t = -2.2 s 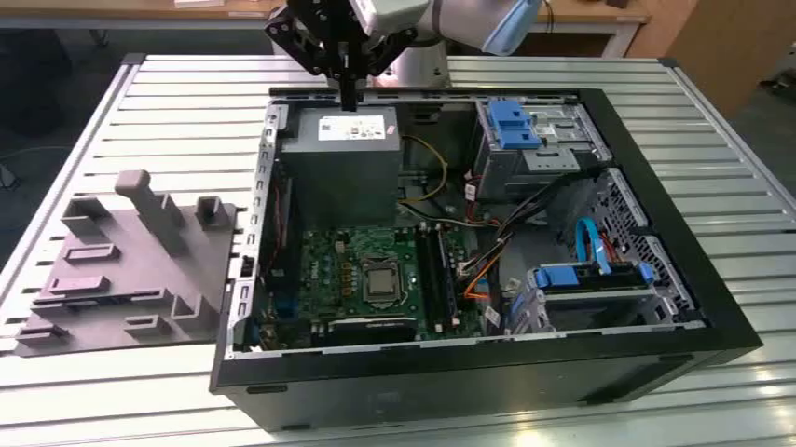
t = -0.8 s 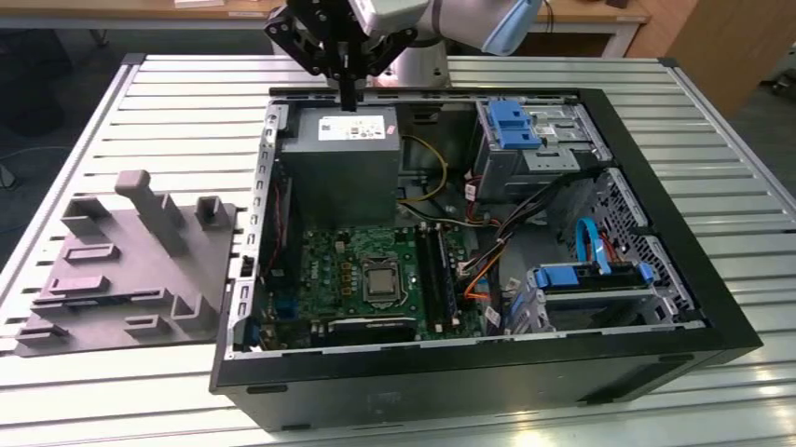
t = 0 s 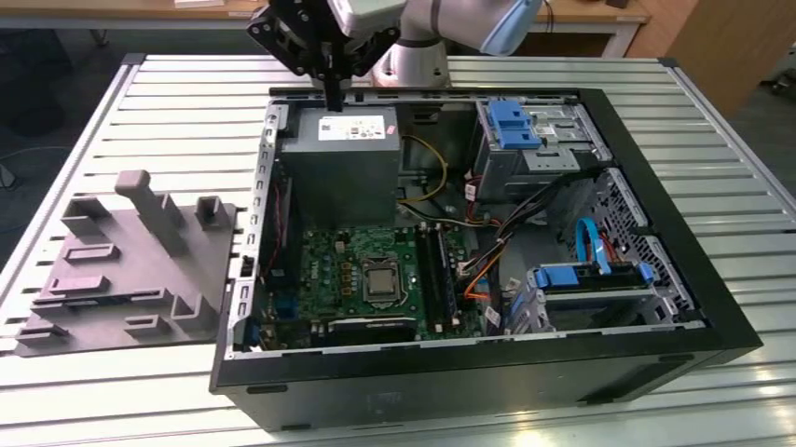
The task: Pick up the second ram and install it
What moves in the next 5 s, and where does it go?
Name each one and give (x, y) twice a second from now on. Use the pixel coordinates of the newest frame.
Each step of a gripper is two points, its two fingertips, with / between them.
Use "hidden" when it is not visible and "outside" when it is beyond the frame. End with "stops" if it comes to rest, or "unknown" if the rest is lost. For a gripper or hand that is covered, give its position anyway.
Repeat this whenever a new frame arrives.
gripper: (340, 117)/(339, 117) (330, 117)/(329, 117) (321, 117)/(320, 117) (307, 118)/(307, 118) (294, 118)/(293, 118) (280, 119)/(280, 119) (269, 119)/(268, 119) (258, 120)/(257, 120) (244, 120)/(244, 120) (231, 121)/(231, 121) (216, 121)/(215, 121)

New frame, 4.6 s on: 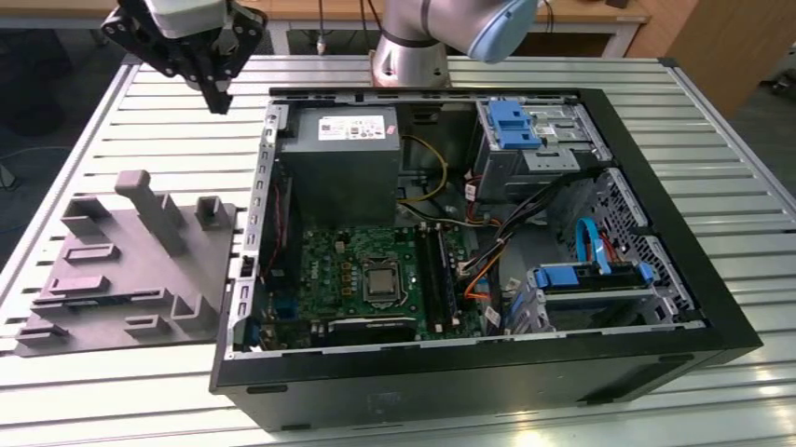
gripper: (228, 121)/(228, 121) (213, 121)/(212, 121) (197, 122)/(196, 122) (181, 123)/(181, 123) (166, 123)/(166, 123) (151, 124)/(151, 124) (136, 125)/(136, 125) (124, 126)/(124, 126) (118, 130)/(117, 130) (112, 139)/(111, 139) (108, 147)/(107, 147)

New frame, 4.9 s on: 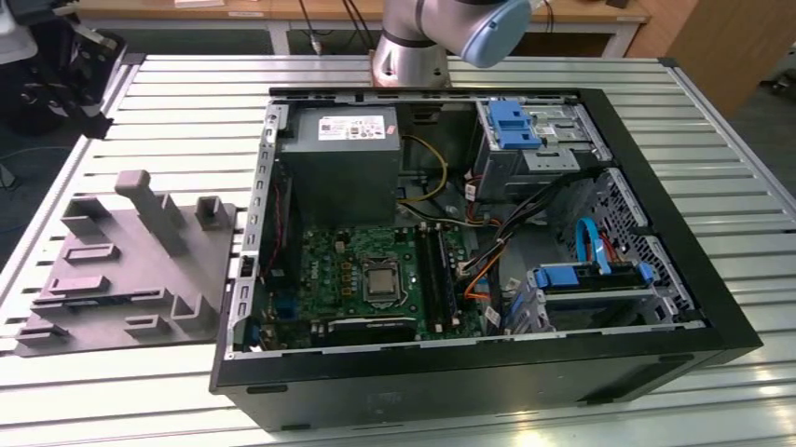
gripper: (108, 146)/(108, 146) (105, 153)/(104, 153) (105, 153)/(104, 153) (105, 158)/(104, 158) (103, 166)/(103, 166) (103, 176)/(102, 176) (103, 186)/(102, 186) (100, 194)/(100, 194) (97, 201)/(97, 201) (95, 209)/(95, 209) (91, 217)/(90, 217)

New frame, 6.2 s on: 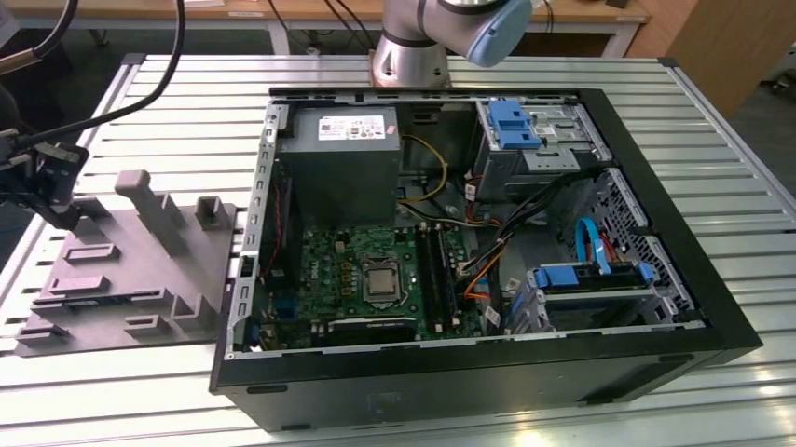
gripper: (81, 234)/(81, 234) (79, 240)/(79, 240) (77, 245)/(76, 245) (76, 249)/(76, 249) stops

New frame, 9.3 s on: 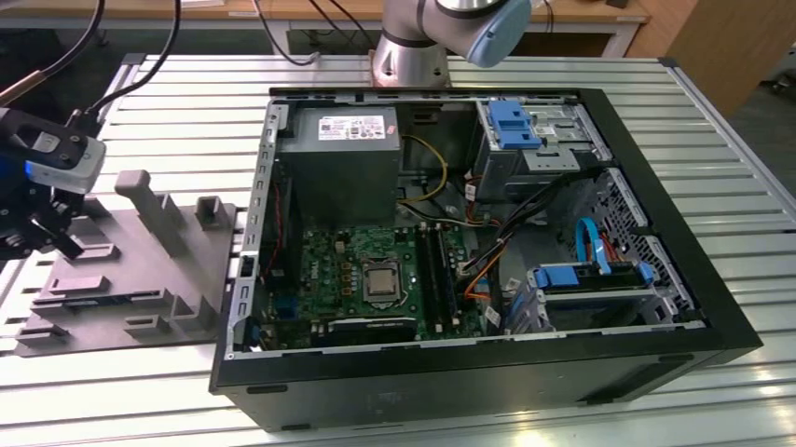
gripper: (82, 263)/(81, 264) (82, 265)/(82, 265) (83, 266)/(83, 267) (83, 268)/(83, 268) (84, 269)/(83, 270) (84, 271)/(84, 271) (84, 271)/(84, 272) (84, 272)/(84, 272) (87, 273)/(87, 274) stops

